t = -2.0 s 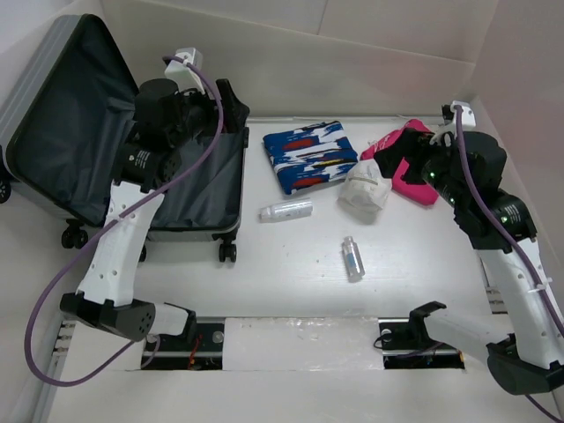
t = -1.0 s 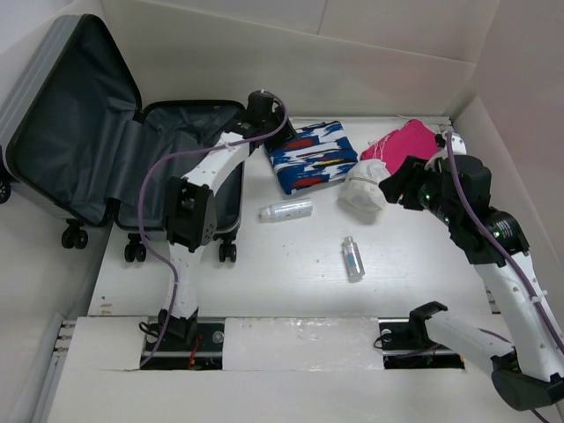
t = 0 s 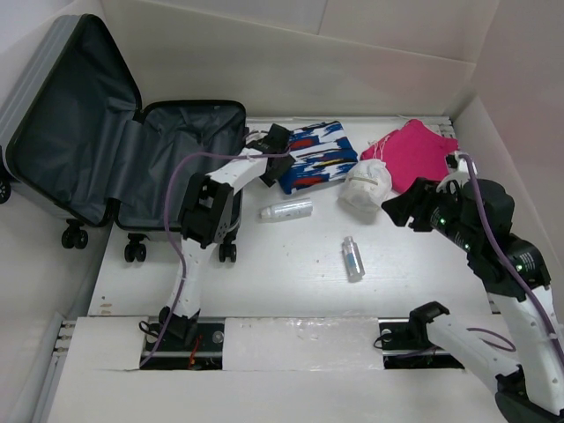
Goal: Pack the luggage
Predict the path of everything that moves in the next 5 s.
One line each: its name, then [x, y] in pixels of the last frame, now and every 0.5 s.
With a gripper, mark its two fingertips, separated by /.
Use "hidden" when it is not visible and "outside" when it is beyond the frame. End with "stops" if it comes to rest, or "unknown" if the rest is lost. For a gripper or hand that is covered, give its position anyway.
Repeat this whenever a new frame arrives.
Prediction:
blue patterned folded cloth: [310, 156] [319, 152] [324, 131] [231, 95] [177, 160] [172, 173] stops
pink folded cloth: [412, 160] [412, 160] [412, 160] [412, 160] [412, 160] [412, 160] [412, 160] [410, 159] [407, 154] stops
robot's left gripper: [275, 181]/[288, 168] [292, 167]/[294, 164] [313, 119]/[314, 117] [199, 81]/[200, 79] [174, 167]/[175, 165] [133, 174]/[136, 159] [241, 155]/[255, 146] [321, 184]/[337, 182] [321, 200]/[336, 199] [313, 199]/[329, 198] [313, 184]/[332, 185]
robot's right gripper: [383, 202]/[400, 203] [379, 209]/[395, 209] [382, 203]/[397, 202] [372, 201]/[387, 199] [367, 203]/[384, 201] [363, 190]/[388, 192] [413, 158]/[432, 174] [441, 194]/[452, 215] [427, 197]/[431, 208] [390, 183]/[397, 196] [406, 166]/[422, 188]

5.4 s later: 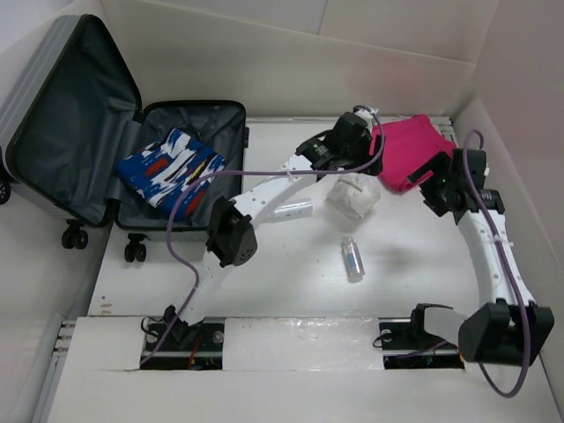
white drawstring pouch: [354, 194] [356, 192] [363, 159] [354, 153] [354, 153] [340, 150] [284, 136] [212, 172] [201, 177] [200, 175] [202, 172]
robot's left gripper: [359, 162]/[381, 167] [367, 175]/[372, 177] [354, 129]/[356, 129] [206, 63]/[207, 61] [247, 120]/[256, 113] [234, 133]/[248, 125] [208, 118]/[222, 106] [163, 138]/[176, 125] [178, 188]/[197, 167] [180, 169]/[193, 160] [202, 129]/[204, 128]
robot's right gripper: [409, 178]/[426, 199] [397, 207]/[414, 226] [391, 211]/[409, 229] [392, 211]/[410, 229] [361, 157]/[385, 171] [360, 141]/[360, 141] [287, 117]/[287, 117] [265, 146]/[281, 159] [295, 173]/[313, 180] [288, 198]/[308, 202] [292, 194]/[312, 197]

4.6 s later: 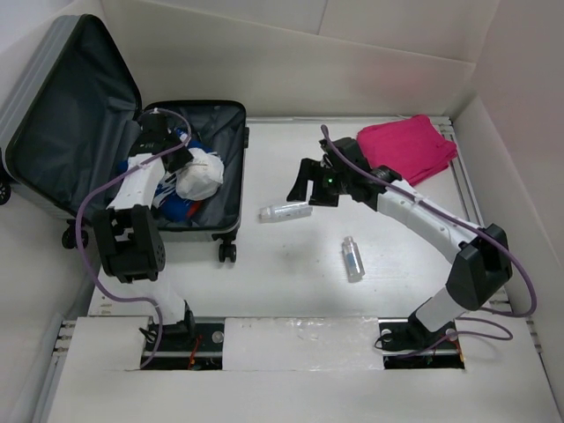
pink folded cloth: [406, 152] [406, 152] [406, 152] [405, 152] [376, 163] [357, 168] [353, 169] [358, 167] [366, 160] [261, 114] [199, 139]
robot's left gripper: [185, 164]/[191, 159] [201, 115]/[203, 113] [238, 103]/[241, 102] [314, 159]/[330, 155] [327, 173]/[341, 164] [320, 182]/[333, 173] [301, 187]/[318, 179] [326, 185]/[340, 178] [340, 163]/[343, 162] [231, 81]/[233, 79] [165, 144]/[166, 142]
robot's right gripper: [288, 198]/[308, 202] [292, 193]/[312, 197] [321, 174]/[345, 182] [419, 162]/[434, 181] [390, 183]/[393, 185] [351, 189]/[367, 201] [356, 186]/[372, 199] [356, 185]/[372, 197] [365, 161]/[381, 174] [372, 171]/[388, 184] [360, 177]/[376, 189]

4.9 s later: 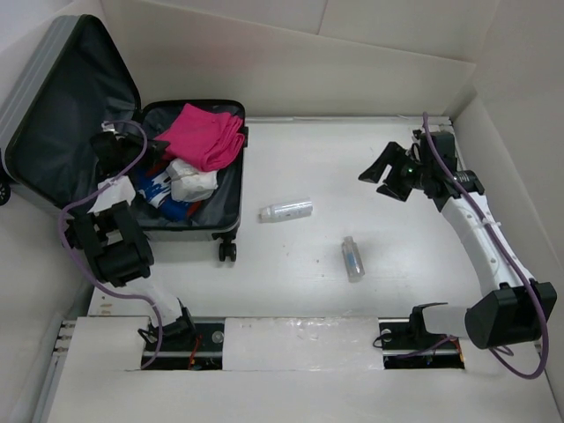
white toiletry bottle: [286, 211] [286, 211] [286, 211] [285, 210] [287, 202] [243, 182] [167, 175] [167, 196] stops
clear bottle with blue label: [352, 258] [352, 258] [352, 258] [352, 258] [352, 258] [352, 258] [352, 258] [352, 258] [350, 257] [325, 247] [266, 227]
robot's left gripper: [167, 144]/[167, 142] [140, 156]/[149, 135] [272, 153]/[296, 152] [281, 200]/[307, 210] [283, 212]/[294, 217] [263, 142]/[275, 141] [155, 178]/[162, 167] [198, 148]/[226, 129] [248, 170]/[279, 160] [228, 118]/[259, 104] [190, 112]/[221, 88]
robot's right gripper: [360, 177]/[377, 189] [350, 182]/[371, 193] [364, 200]/[365, 200] [365, 221]/[387, 230] [368, 223]/[390, 233] [363, 223]/[385, 232] [353, 225]/[374, 232] [353, 225]/[377, 233] [339, 256]/[360, 262] [310, 247]/[322, 249] [210, 185]/[229, 192]

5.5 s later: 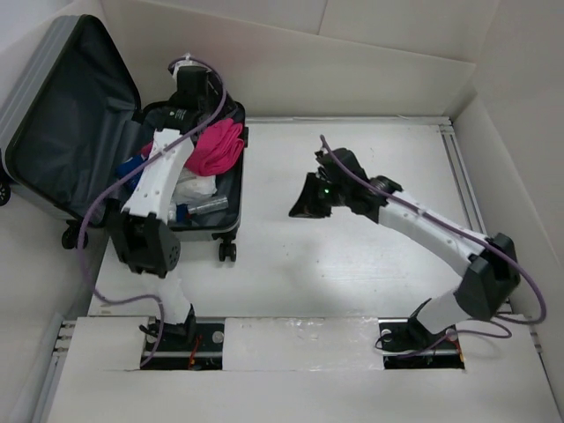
gray hard-shell suitcase: [122, 141] [120, 144] [117, 149] [115, 153] stops
blue patterned folded cloth: [172, 173] [168, 177] [164, 183] [160, 189] stops
white drawstring pouch: [192, 178] [189, 183] [186, 190] [183, 197] stops
pink folded cloth: [196, 142] [194, 147] [192, 153] [190, 159] stops
white toiletry bottle: [167, 196] [163, 200] [159, 206] [155, 212] stops
clear bottle with blue label: [205, 206] [203, 213] [200, 222] [197, 230] stops
robot's left gripper: [217, 114]/[233, 103] [238, 148]/[246, 143] [220, 156]/[236, 140] [196, 100]/[218, 80] [78, 199]/[95, 163] [47, 228]/[61, 196] [30, 193]/[42, 165] [24, 146]/[38, 103] [83, 116]/[79, 75] [70, 106]/[57, 69] [41, 109]/[31, 92]
robot's right gripper: [289, 213]/[290, 214] [310, 232]/[311, 232] [311, 233]/[314, 234] [306, 229]/[314, 230] [308, 266]/[311, 265] [309, 274]/[316, 269] [310, 277]/[318, 271] [308, 281]/[317, 275] [307, 283]/[317, 277] [310, 283]/[320, 277] [313, 284]/[324, 278]

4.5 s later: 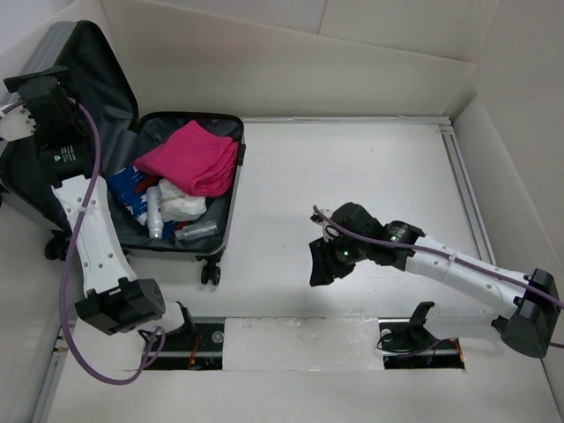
gray hard-shell suitcase: [115, 153] [115, 155] [137, 158] [171, 183] [171, 183] [171, 183] [210, 185] [257, 188] [283, 189] [283, 189] [278, 187]
robot's left gripper: [69, 104]/[54, 68] [42, 107]/[38, 100] [201, 91]/[202, 89] [280, 148]/[303, 131] [90, 116]/[97, 81] [98, 146]/[111, 121] [164, 142]/[177, 121] [259, 115]/[280, 99] [170, 172]/[188, 156] [184, 154]/[205, 135] [214, 171]/[217, 169]
robot's right gripper: [310, 283]/[321, 277] [312, 284]/[323, 277] [309, 280]/[320, 274] [310, 249]/[325, 246] [316, 241]/[316, 241] [316, 237]/[316, 237] [305, 198]/[309, 199] [349, 159]/[366, 168] [342, 193]/[362, 201] [369, 185]/[371, 186] [347, 203]/[347, 203]

